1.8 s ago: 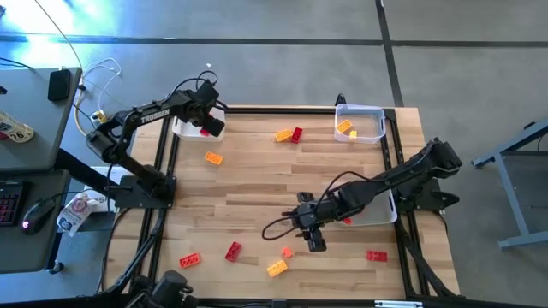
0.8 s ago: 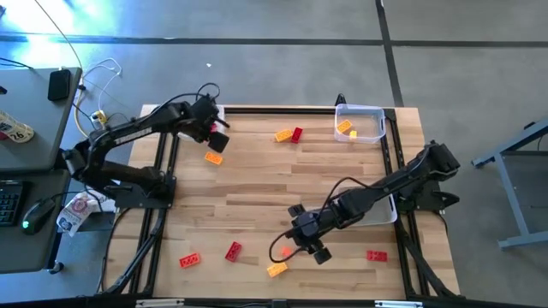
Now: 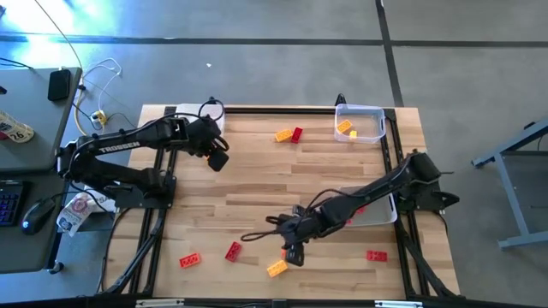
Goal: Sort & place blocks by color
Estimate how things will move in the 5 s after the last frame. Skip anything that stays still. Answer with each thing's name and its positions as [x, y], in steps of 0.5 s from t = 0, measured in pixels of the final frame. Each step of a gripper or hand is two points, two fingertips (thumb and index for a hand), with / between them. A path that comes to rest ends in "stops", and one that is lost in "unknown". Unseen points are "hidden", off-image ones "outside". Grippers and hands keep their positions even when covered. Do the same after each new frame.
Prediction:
robot's left gripper: [214, 147]/[222, 154] [214, 145]/[221, 153] [214, 145]/[221, 153] [214, 145]/[221, 152] [214, 144]/[221, 152] [214, 144]/[221, 152] [216, 151]/[223, 159] [219, 165]/[226, 174] [220, 190]/[226, 199] [225, 216]/[231, 226] [226, 236]/[232, 245]
robot's right gripper: [283, 248]/[285, 237] [286, 247]/[290, 237] [285, 254]/[290, 244] [286, 256]/[290, 247] [293, 246]/[295, 243] [310, 214]/[312, 211] [333, 198]/[336, 195] [343, 201]/[346, 199] [356, 206]/[359, 204] [350, 209]/[355, 203] [349, 202]/[355, 196]

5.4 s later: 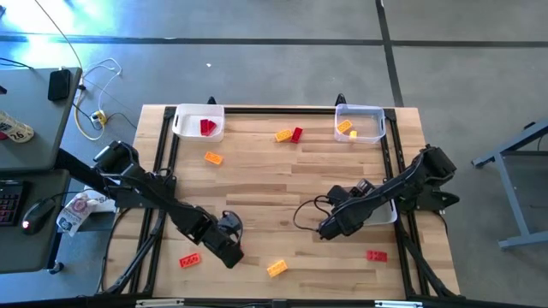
red block: hidden [233, 252] [234, 250] hidden hidden hidden hidden hidden [207, 127] stops
robot's left gripper: [230, 243]/[237, 252] [232, 245]/[238, 254] [231, 246]/[236, 254] [237, 240]/[238, 243] [235, 210]/[237, 213] [221, 162]/[223, 165] [204, 134]/[208, 136] [200, 124]/[203, 125] [206, 122]/[210, 124] [204, 118]/[210, 122] [215, 106]/[222, 110]
robot's right gripper: [348, 200]/[354, 194] [348, 201]/[354, 195] [347, 201]/[354, 195] [348, 203]/[355, 196] [326, 211]/[331, 203] [307, 226]/[309, 216] [301, 218]/[303, 208] [293, 191]/[296, 182] [282, 162]/[283, 154] [276, 128]/[277, 119] [276, 106]/[278, 98]

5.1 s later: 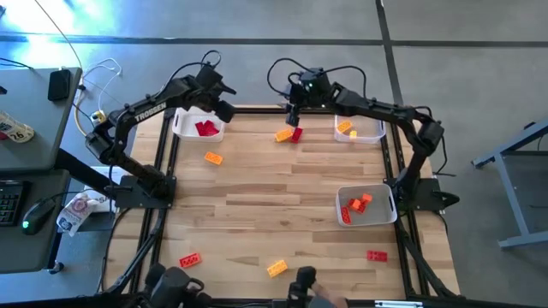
yellow block: [283, 135] [283, 135] [283, 135] [283, 135] [283, 135] [284, 135] [285, 133] [291, 123] [321, 110] [346, 113] hidden
human hand: [313, 299]/[314, 285] [310, 295]/[310, 281] [307, 301]/[307, 288] [310, 299]/[306, 288] [308, 297]/[303, 286] [309, 298]/[305, 287] [312, 300]/[309, 290] [321, 303]/[320, 294] outside outside outside
robot's left gripper: [218, 105]/[225, 110] [230, 101]/[236, 107] [234, 96]/[240, 102] [235, 101]/[241, 106] [237, 104]/[243, 110] [237, 104]/[243, 110] [238, 104]/[243, 110] [238, 107]/[244, 113] [243, 125]/[247, 133] [240, 148]/[243, 156] [239, 166]/[241, 174]
robot's right gripper: [277, 104]/[279, 96] [277, 111]/[278, 104] [280, 129]/[280, 122] [284, 138]/[283, 131] [284, 138]/[283, 130] [285, 138]/[284, 130] [286, 137]/[287, 132] [290, 126]/[291, 122] [319, 113]/[322, 109] [345, 117]/[348, 114] [352, 126]/[357, 124]

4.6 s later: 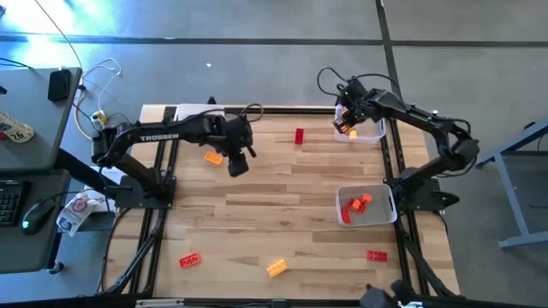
yellow block: [351, 114] hidden hidden [367, 124] [367, 124] [367, 124] [367, 124] [367, 124] hidden hidden [367, 124]
long red-orange block: [189, 260] [189, 260] [189, 260] [189, 260] [189, 260] [189, 260] [189, 260] [191, 261] [208, 244] [232, 224] [259, 207]
robot's left gripper: [241, 152]/[243, 160] [236, 169]/[238, 178] [225, 190]/[226, 200] [213, 217]/[214, 227] [198, 236]/[202, 245] [192, 257]/[194, 266] [186, 256]/[189, 265] [184, 256]/[186, 265] [202, 245]/[203, 251] [233, 220]/[233, 226] [262, 207]/[261, 213]
robot's right gripper: [347, 119]/[351, 116] [354, 126]/[359, 123] [354, 129]/[364, 124] [348, 130]/[357, 126] [341, 121]/[351, 116] [340, 119]/[350, 113] [340, 119]/[349, 113] [339, 119]/[349, 114] [326, 135]/[333, 127] [317, 154]/[321, 144] [307, 169]/[307, 157]

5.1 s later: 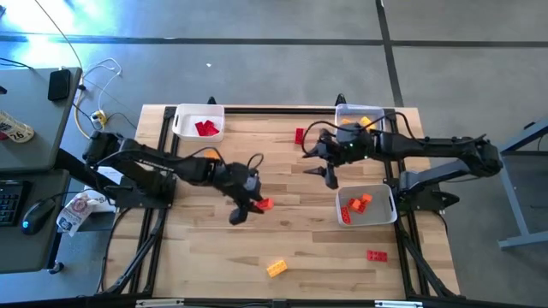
long red-orange block: [263, 204] [270, 194] [271, 192] [277, 194] [281, 189] [283, 191] [282, 183] [289, 180] [310, 175] [338, 176] hidden
robot's left gripper: [265, 205]/[264, 211] [273, 196]/[271, 202] [275, 194]/[271, 199] [279, 198]/[276, 202] [283, 192]/[279, 196] [285, 190]/[280, 195] [285, 185]/[282, 192] [279, 171]/[278, 181] [262, 165]/[263, 175] [241, 162]/[243, 172] [231, 158]/[233, 167]
robot's right gripper: [304, 172]/[303, 159] [293, 188]/[287, 175] [285, 195]/[279, 181] [284, 199]/[277, 185] [284, 199]/[278, 187] [283, 196]/[281, 191] [281, 190]/[279, 186] [287, 183]/[287, 179] [304, 180]/[305, 175] [333, 176]/[335, 172] [353, 187]/[356, 184]

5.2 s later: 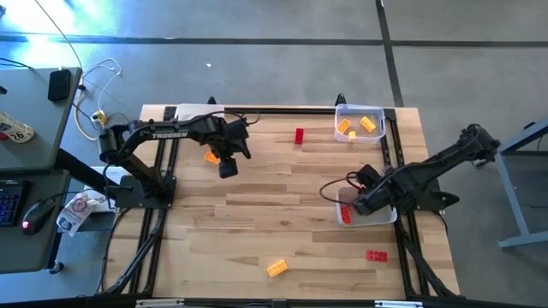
yellow-orange block: [213, 157] [213, 157] [213, 157] [213, 157] [213, 157] [213, 157] [213, 157] [213, 157] [214, 157] [235, 166] [259, 176]
robot's left gripper: [229, 156]/[231, 165] [223, 153]/[224, 163] [213, 148]/[212, 158] [214, 150]/[211, 159] [214, 150]/[210, 159] [212, 149]/[209, 158] [212, 150]/[208, 159] [211, 153]/[208, 162] [212, 155]/[210, 161] [228, 166]/[228, 171] [253, 180]/[251, 184]
robot's right gripper: [360, 191]/[363, 188] [376, 202]/[380, 200] [375, 209]/[379, 207] [372, 212]/[380, 206] [363, 209]/[371, 203] [356, 205]/[364, 198] [356, 205]/[364, 198] [356, 205]/[364, 198] [355, 204]/[362, 197] [346, 200]/[353, 194] [327, 199]/[331, 189]

